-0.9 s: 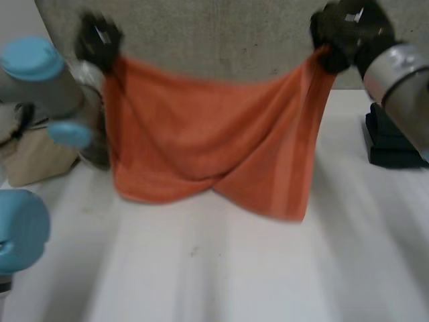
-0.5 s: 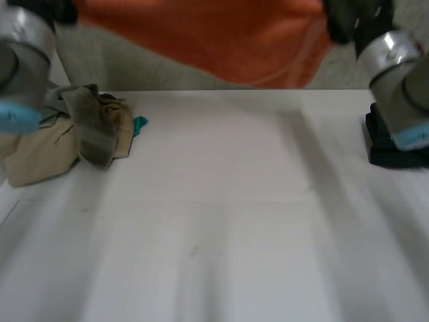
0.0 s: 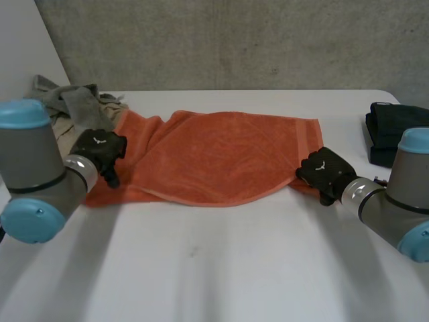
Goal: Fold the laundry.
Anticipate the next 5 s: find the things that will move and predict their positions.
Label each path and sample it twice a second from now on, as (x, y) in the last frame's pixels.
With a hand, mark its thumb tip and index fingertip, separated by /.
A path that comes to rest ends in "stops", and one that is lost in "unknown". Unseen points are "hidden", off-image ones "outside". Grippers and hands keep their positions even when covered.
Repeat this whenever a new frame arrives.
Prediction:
orange towel: (206, 160) (204, 163) (203, 162) (208, 159) (217, 154) (215, 158) (215, 162) (218, 162) (223, 162) (240, 125) (265, 63)
left black-gloved robot hand: (115, 185)/(123, 156) (91, 188)/(104, 151) (94, 196)/(110, 154) (100, 208)/(117, 166) (97, 219)/(113, 180) (99, 211)/(114, 176) (100, 211)/(117, 175) (100, 213)/(117, 179) (99, 197)/(110, 179) outside outside
right black-gloved robot hand: (324, 203)/(298, 175) (324, 207)/(311, 171) (318, 182)/(312, 159) (317, 128)/(313, 117) (324, 69)/(320, 59) (321, 84)/(317, 73) (321, 95)/(317, 83) (323, 101)/(319, 90) (322, 111)/(319, 100) outside outside

